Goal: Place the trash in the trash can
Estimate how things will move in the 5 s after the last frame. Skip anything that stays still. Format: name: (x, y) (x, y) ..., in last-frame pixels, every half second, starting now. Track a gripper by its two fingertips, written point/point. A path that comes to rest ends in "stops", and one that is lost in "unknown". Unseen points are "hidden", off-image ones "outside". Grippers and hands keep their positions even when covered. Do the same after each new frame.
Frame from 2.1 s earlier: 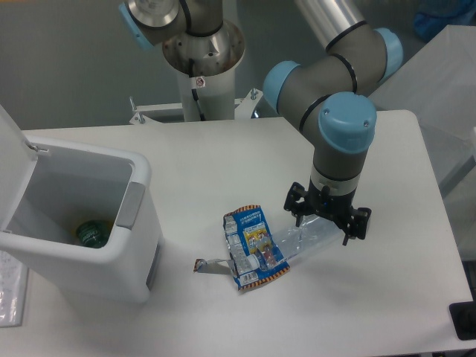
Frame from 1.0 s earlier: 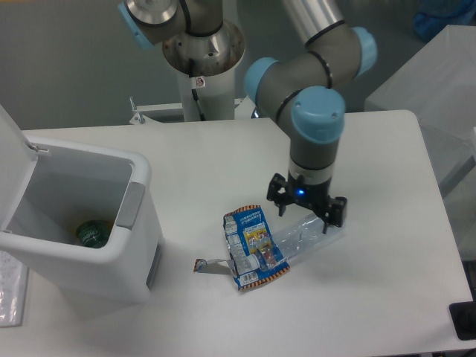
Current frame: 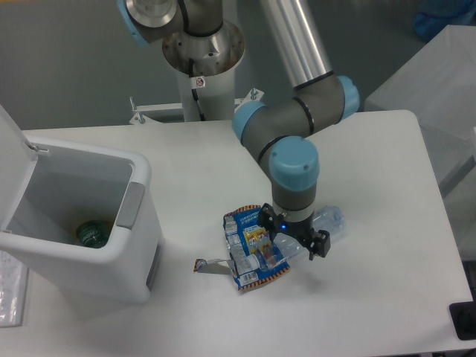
clear plastic bottle: (300, 239) (298, 238) (296, 237) (297, 235) (288, 248) (272, 262) (217, 249) (150, 223) (84, 197) (50, 189) (59, 205)
blue snack wrapper: (252, 249) (253, 254) (252, 261) (250, 266) stops
gripper: (315, 257)/(278, 239) (296, 265)/(263, 243) (290, 272)/(266, 256) (288, 269)/(270, 257) (303, 271)/(283, 261) (278, 281)/(252, 268) (227, 264)/(198, 243) (157, 223)/(130, 195) (47, 194)/(27, 164) (39, 199)/(22, 171) (46, 212)/(31, 184)

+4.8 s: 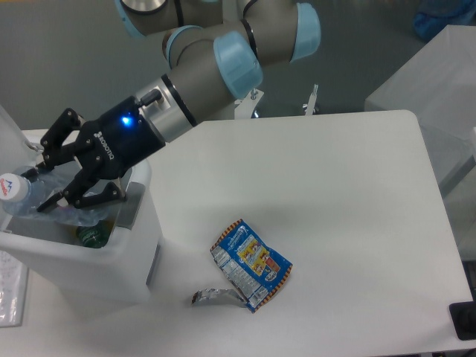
clear plastic bottle: (54, 199) (67, 216) (84, 234) stops
gripper: (41, 209)/(27, 182) (59, 217)/(41, 180) (81, 225)/(54, 177) (211, 241)/(166, 197) (288, 284)/(240, 258) (285, 292)/(241, 281) (272, 295)/(230, 286) (260, 303)/(221, 292) (246, 309)/(212, 289) (241, 303)/(218, 290) (229, 297)/(229, 297)

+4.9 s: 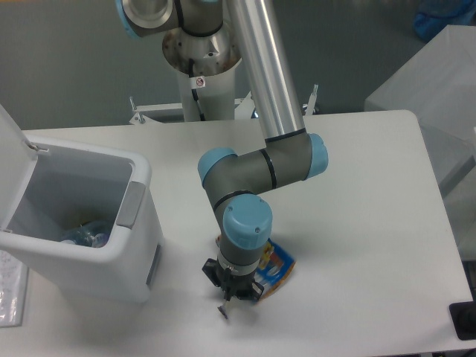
blue snack wrapper: (254, 263) (254, 260) (256, 306) (261, 297) (205, 247) (135, 202) (71, 167) (60, 171) (76, 208) (83, 203) (85, 201)
gripper: (230, 298)/(229, 297) (232, 301)/(232, 301) (250, 331)/(250, 331) (248, 289)/(248, 289) (195, 224)/(195, 224) (83, 160)/(83, 160) outside outside (47, 176)/outside (192, 237)/(134, 198) (330, 278)/(273, 253)

